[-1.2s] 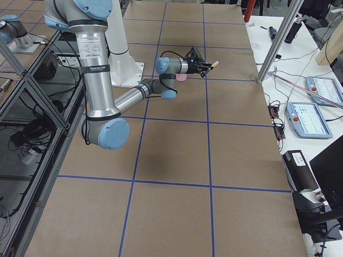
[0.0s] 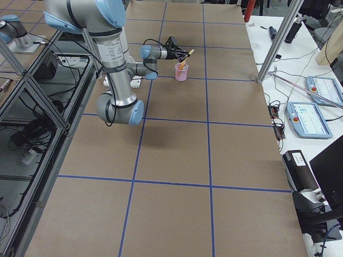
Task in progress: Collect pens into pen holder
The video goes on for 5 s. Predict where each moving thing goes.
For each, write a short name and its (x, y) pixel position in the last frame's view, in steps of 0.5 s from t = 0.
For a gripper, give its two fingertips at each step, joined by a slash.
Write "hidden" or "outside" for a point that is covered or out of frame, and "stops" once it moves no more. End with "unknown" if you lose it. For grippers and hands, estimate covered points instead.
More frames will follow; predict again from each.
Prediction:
yellow highlighter pen: (188, 56) (185, 61) (182, 66) (180, 69) hidden hidden hidden (180, 69) stops
robot's left gripper: outside outside outside outside outside/(205, 1) outside outside stops
robot's right gripper: (189, 54)/(190, 56) (188, 57)/(189, 59) (185, 57)/(186, 60) (185, 49)/(189, 57) (202, 48)/(207, 58) (222, 60)/(226, 71) (235, 81)/(238, 94) (241, 118)/(247, 132) (217, 166)/(223, 184) (194, 190)/(198, 212) (195, 191)/(198, 213)

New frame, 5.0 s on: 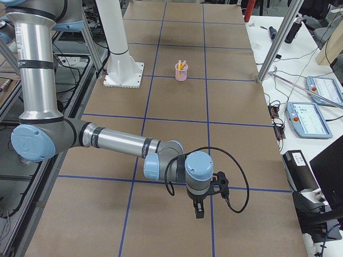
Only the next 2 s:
robot's right gripper: (195, 191)/(198, 213) (191, 194)/(194, 216) (187, 196)/(189, 218) stops

